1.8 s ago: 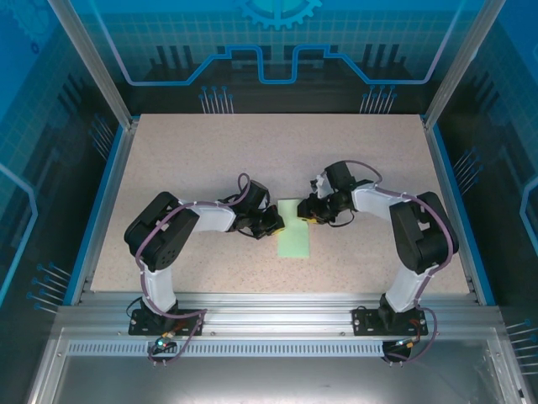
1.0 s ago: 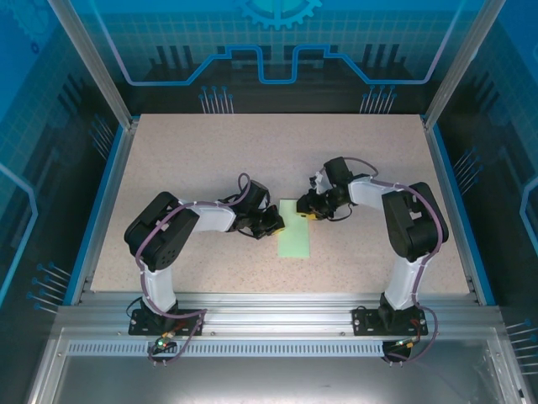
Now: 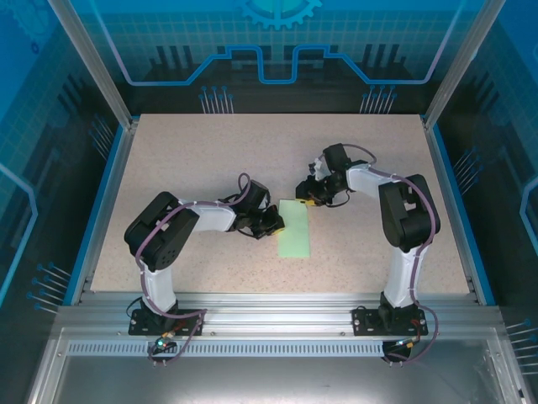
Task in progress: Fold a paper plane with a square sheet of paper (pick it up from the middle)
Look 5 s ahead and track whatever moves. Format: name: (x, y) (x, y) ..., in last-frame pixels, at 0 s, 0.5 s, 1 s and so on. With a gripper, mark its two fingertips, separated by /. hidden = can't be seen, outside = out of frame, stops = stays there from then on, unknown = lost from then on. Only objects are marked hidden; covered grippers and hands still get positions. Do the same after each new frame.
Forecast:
robot's left gripper: (282, 229)/(283, 229) (282, 229)/(283, 229) (282, 229)/(283, 229) (277, 230)/(284, 226) (260, 229)/(268, 225) (245, 240)/(255, 235) (235, 248)/(248, 241) (233, 251)/(249, 244) (246, 244)/(262, 236) (256, 235)/(271, 227) (259, 233)/(273, 225)
robot's right gripper: (295, 199)/(301, 202) (297, 202)/(303, 204) (297, 201)/(303, 204) (299, 193)/(306, 196) (298, 222)/(305, 224) (298, 237)/(305, 238) (299, 253)/(306, 255) (298, 247)/(306, 249) (299, 251)/(306, 253) (310, 217)/(327, 219) (300, 227)/(312, 227)

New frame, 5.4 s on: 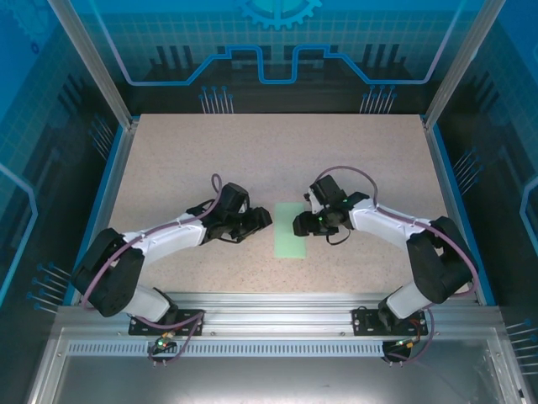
robot's left gripper: (254, 230)/(269, 222) (252, 230)/(267, 222) (252, 231)/(267, 223) (257, 238)/(268, 232) (259, 239)/(270, 233) (261, 241)/(272, 235) (267, 241)/(277, 236) stops
robot's right gripper: (297, 231)/(312, 230) (291, 233)/(305, 233) (290, 233)/(305, 233) (292, 233)/(305, 233) (292, 231)/(305, 232) (293, 233)/(305, 235) (295, 234)/(306, 235) (295, 241)/(307, 242) (294, 242)/(306, 243) (293, 246)/(304, 247) (297, 246)/(307, 247)

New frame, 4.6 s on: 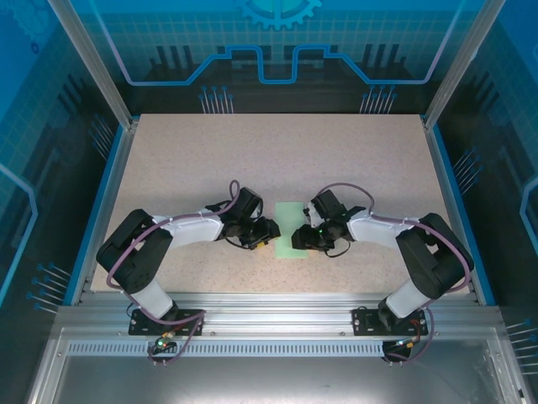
robot's left gripper: (267, 243)/(278, 237) (269, 243)/(279, 238) (260, 238)/(272, 232) (260, 230)/(272, 223) (266, 227)/(277, 219) (267, 229)/(279, 222) (273, 230)/(284, 223) (271, 247)/(282, 239) (275, 252)/(287, 244) (279, 254)/(290, 247) (282, 251)/(292, 244)
robot's right gripper: (294, 246)/(306, 247) (297, 245)/(308, 246) (296, 244)/(312, 238) (297, 219)/(310, 222) stops

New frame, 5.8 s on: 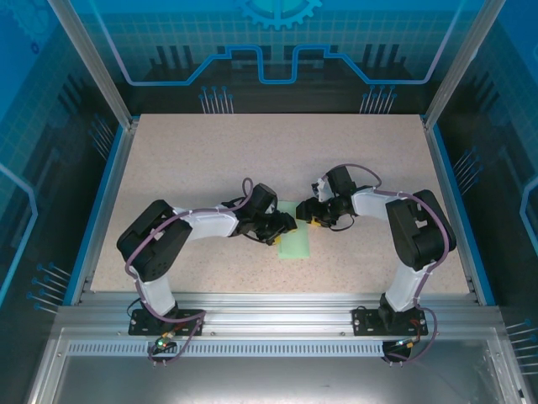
robot's left gripper: (284, 238)/(294, 230) (285, 236)/(294, 230) (287, 234)/(295, 229) (288, 227)/(294, 222) (289, 226)/(295, 221) (289, 226)/(295, 221) (289, 226)/(295, 221) (287, 228)/(294, 223) (276, 227)/(291, 218) (277, 231)/(286, 226) (280, 237)/(290, 232)
robot's right gripper: (296, 218)/(307, 221) (297, 218)/(308, 222) (298, 218)/(309, 222) (304, 233)/(317, 232) (287, 258)/(304, 246) (287, 252)/(299, 242) (295, 248)/(299, 245) (299, 243)/(300, 243) (302, 240)/(302, 240) (299, 230)/(299, 230) (302, 230)/(302, 230)

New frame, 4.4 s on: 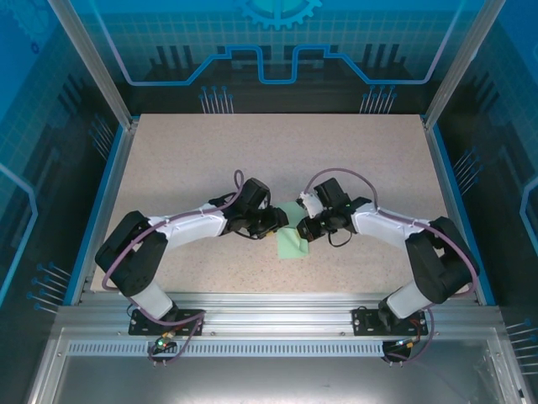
light green folded paper: (293, 229) (293, 229) (293, 229) (293, 229) (293, 228) (290, 221) (269, 201) (263, 211) (268, 226) (268, 230) (268, 233)
robot's left gripper: (275, 230)/(286, 225) (280, 236)/(289, 231) (282, 239)/(292, 235) (283, 239)/(292, 235) (286, 237)/(294, 233) (257, 224)/(266, 218) (227, 225)/(236, 218) (214, 226)/(224, 217) (215, 230)/(226, 222) (215, 230)/(226, 222) (227, 235)/(238, 228)
robot's right gripper: (299, 232)/(299, 232) (301, 229)/(301, 229) (305, 226)/(306, 225) (303, 227)/(304, 227) (303, 228)/(304, 228) (298, 222)/(298, 222) (272, 189)/(272, 189) (274, 213)/(274, 213) (290, 218)/(290, 218) (266, 241)/(266, 241) (268, 242)/(268, 242)

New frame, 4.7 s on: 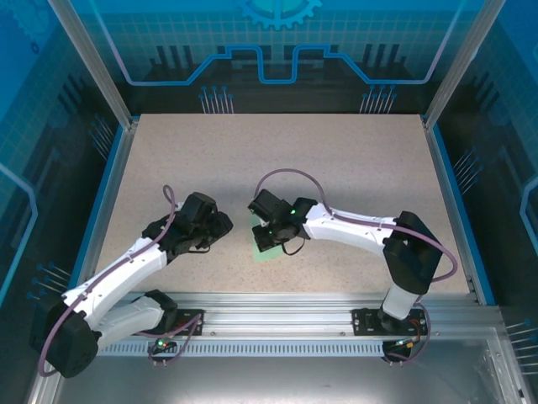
robot's left gripper: (216, 232)/(227, 224) (234, 237)/(245, 230) (248, 242)/(259, 237) (256, 241)/(265, 236) (261, 238)/(270, 234) (264, 236)/(271, 233) (265, 237)/(272, 234) (266, 236)/(273, 232) (263, 232)/(271, 227) stops
robot's right gripper: (262, 241)/(262, 241) (269, 239)/(269, 239) (275, 238)/(275, 238) (275, 235)/(275, 235) stops

